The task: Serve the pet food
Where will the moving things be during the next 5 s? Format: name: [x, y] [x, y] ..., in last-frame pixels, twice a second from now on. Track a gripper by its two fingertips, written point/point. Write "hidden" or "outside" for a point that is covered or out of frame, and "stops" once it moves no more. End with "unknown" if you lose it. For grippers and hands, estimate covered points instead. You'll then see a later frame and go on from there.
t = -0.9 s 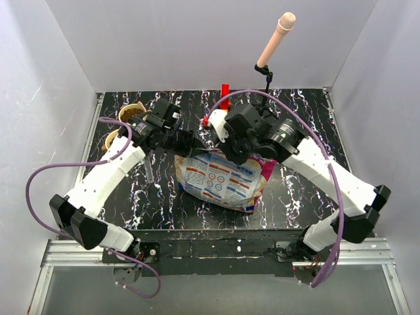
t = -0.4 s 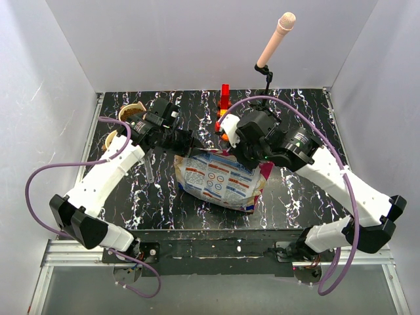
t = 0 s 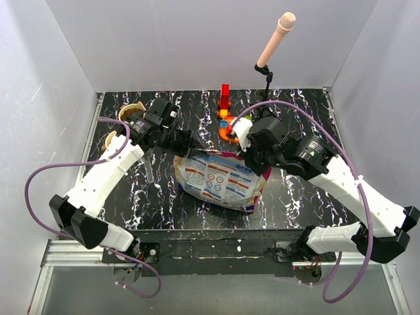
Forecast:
robot's left gripper: [204, 152]/[204, 150] [203, 152]/[204, 151] [198, 151]/[199, 150] [190, 148]/[191, 143] [185, 143]/[185, 142] [182, 146]/[184, 139] [180, 144]/[180, 143] stops
robot's right gripper: [247, 164]/[249, 161] [252, 165]/[254, 163] [226, 159]/[232, 150] [212, 154]/[214, 152] [200, 153]/[204, 147] [194, 152]/[196, 149] [188, 154]/[193, 146] [186, 147]/[188, 144] [192, 150]/[194, 148] [204, 154]/[207, 150] [219, 156]/[221, 154]

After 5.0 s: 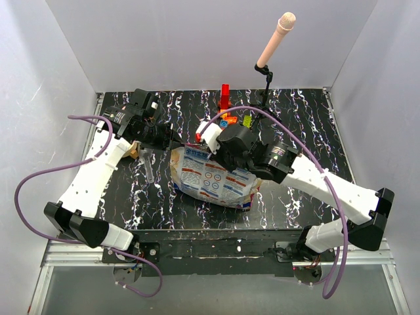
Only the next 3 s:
robot's left gripper: [182, 145]/[182, 143] [183, 145]/[183, 143] [183, 145]/[183, 143] [183, 145]/[184, 144] [183, 145]/[183, 144] [181, 146]/[182, 139] [175, 145]/[178, 122]
robot's right gripper: [219, 156]/[221, 154] [230, 158]/[231, 156] [240, 163]/[242, 160] [245, 166]/[249, 161] [257, 177]/[272, 163] [265, 181]/[282, 164] [263, 170]/[284, 152]

